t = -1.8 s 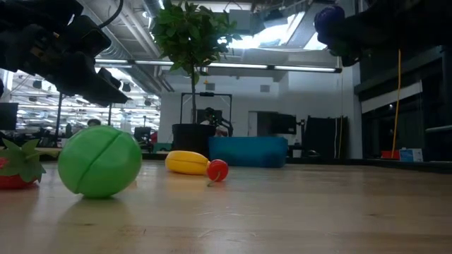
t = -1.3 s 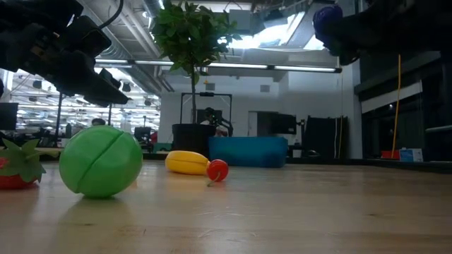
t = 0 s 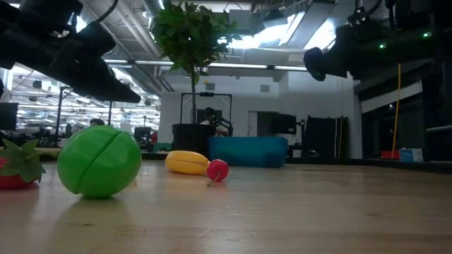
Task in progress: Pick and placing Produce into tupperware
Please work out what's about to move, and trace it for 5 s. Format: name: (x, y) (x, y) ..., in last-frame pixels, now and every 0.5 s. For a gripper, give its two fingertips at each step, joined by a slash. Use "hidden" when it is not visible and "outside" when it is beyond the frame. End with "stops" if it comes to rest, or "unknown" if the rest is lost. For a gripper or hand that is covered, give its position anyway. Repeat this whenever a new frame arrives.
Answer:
purple toy grapes: (316, 59) (310, 60) (285, 88) (274, 99) (264, 110) (257, 121) (258, 133) (260, 138) hidden hidden hidden
robot's right gripper: (305, 66)/(308, 68) (301, 67)/(303, 69) (283, 95)/(284, 97) (283, 95)/(282, 97) (269, 114)/(269, 115) (261, 127)/(261, 128) (260, 139)/(261, 141) (264, 147)/(265, 148) (263, 147)/(264, 149) (260, 144)/(261, 147) (262, 122)/(264, 127)

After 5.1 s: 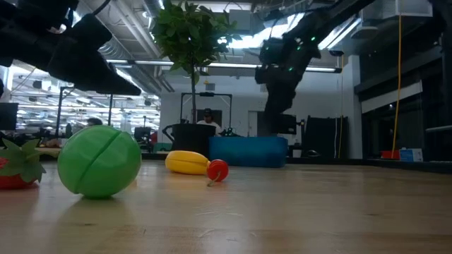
robot's left gripper: (140, 93)/(139, 92) (122, 71)/(120, 70) (116, 68)/(116, 68) (121, 71)/(113, 64) (124, 74)/(109, 62) (126, 75)/(115, 59) (144, 73)/(139, 60) (167, 98)/(156, 99) (180, 122)/(157, 131) (182, 141)/(156, 152) (184, 152)/(156, 162)
robot's right gripper: (264, 116)/(266, 121) (274, 85)/(273, 93) (278, 67)/(274, 77) (278, 65)/(274, 75) (278, 67)/(274, 77) (279, 69)/(275, 80) (279, 70)/(276, 81) (282, 77)/(278, 87) stops

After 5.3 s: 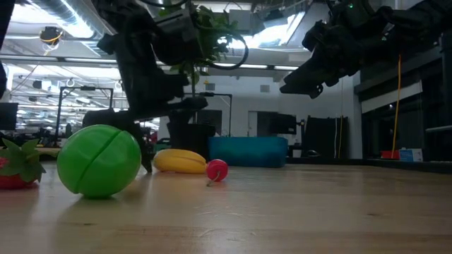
yellow toy banana: (180, 162) (179, 161) (178, 160) (178, 152) (182, 115) (186, 78) (189, 53) (190, 47) (204, 46) (220, 47) (219, 46)
robot's left gripper: (180, 164)/(151, 174) (185, 164)/(161, 172) (180, 165)/(169, 168) (182, 153)/(174, 155) (199, 88)/(196, 86) (200, 57)/(198, 53) (189, 52)/(187, 45) (194, 44)/(190, 37) (207, 42)/(203, 35) (226, 46)/(222, 39) (227, 45)/(223, 39)
robot's right gripper: (285, 80)/(280, 90) (285, 81)/(280, 90) (284, 80)/(280, 90) (285, 80)/(280, 90) (285, 81)/(280, 91) (285, 78)/(280, 88) (285, 66)/(278, 78) (290, 38)/(277, 51) (276, 26)/(264, 40) (253, 34)/(242, 44) (228, 35)/(219, 43)

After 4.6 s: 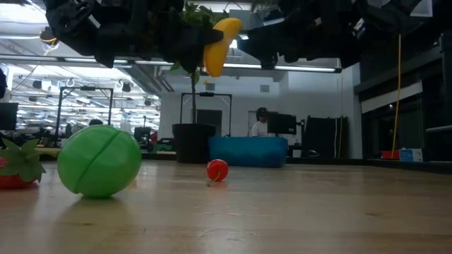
robot's left gripper: (227, 45)/(223, 38) (226, 45)/(222, 39) (226, 45)/(221, 38) (226, 49)/(221, 43) (225, 54)/(221, 48) (226, 50)/(221, 44) (226, 50)/(222, 44) (226, 52)/(222, 45) (226, 54)/(222, 47) (226, 47)/(221, 40) (226, 43)/(221, 35)
robot's right gripper: (248, 35)/(237, 44) (227, 31)/(217, 40) (223, 27)/(214, 35) (224, 35)/(214, 44) (225, 45)/(216, 54) (225, 38)/(215, 49) (226, 34)/(213, 50) (224, 28)/(211, 44) (224, 22)/(211, 37) (224, 23)/(211, 37) (221, 26)/(213, 35)

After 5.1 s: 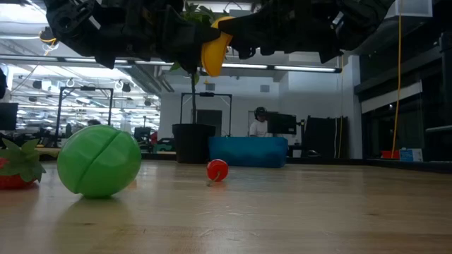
yellow toy banana: (217, 46) (216, 44) (217, 44) (218, 47) (231, 55) (252, 65) (269, 74) (272, 80) (272, 83) (273, 95) (274, 104)
robot's left gripper: (225, 42)/(220, 34) (225, 37)/(220, 29) (226, 40)/(218, 28) (226, 46)/(217, 32) (223, 53)/(211, 42) (201, 58)/(186, 45) (191, 59)/(177, 47) (191, 60)/(177, 49) (191, 61)/(178, 50) (191, 61)/(178, 51) (190, 64)/(177, 54)
robot's right gripper: (220, 28)/(214, 34) (221, 26)/(215, 31) (222, 25)/(216, 31) (222, 28)/(216, 33) (233, 28)/(226, 34) (245, 45)/(240, 50) (269, 65)/(265, 70) (269, 69)/(267, 73) (266, 79)/(267, 81) (267, 87)/(267, 90) (267, 97)/(266, 100)

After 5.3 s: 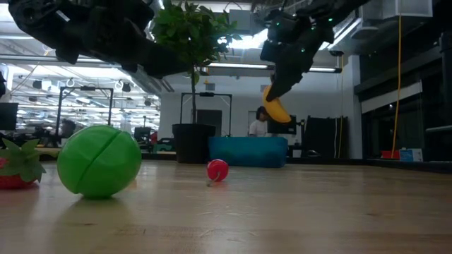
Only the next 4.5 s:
yellow toy banana: (275, 105) (270, 114) (266, 125) (263, 136) hidden hidden hidden hidden hidden hidden
robot's left gripper: (189, 68)/(175, 58) (187, 74)/(172, 65) (187, 74)/(172, 66) (186, 76)/(171, 68) (186, 78)/(171, 70) (186, 81)/(174, 76) (159, 56)/(139, 41) (144, 58)/(115, 40) (150, 64)/(132, 45) (129, 74)/(113, 52)
robot's right gripper: (267, 100)/(266, 103) (262, 108)/(262, 110) (256, 124)/(255, 126) (258, 136)/(257, 138) (255, 134)/(255, 139) (266, 116)/(268, 123) (272, 74)/(269, 86) (286, 57)/(274, 73) (290, 63)/(278, 79) (294, 71)/(281, 87)

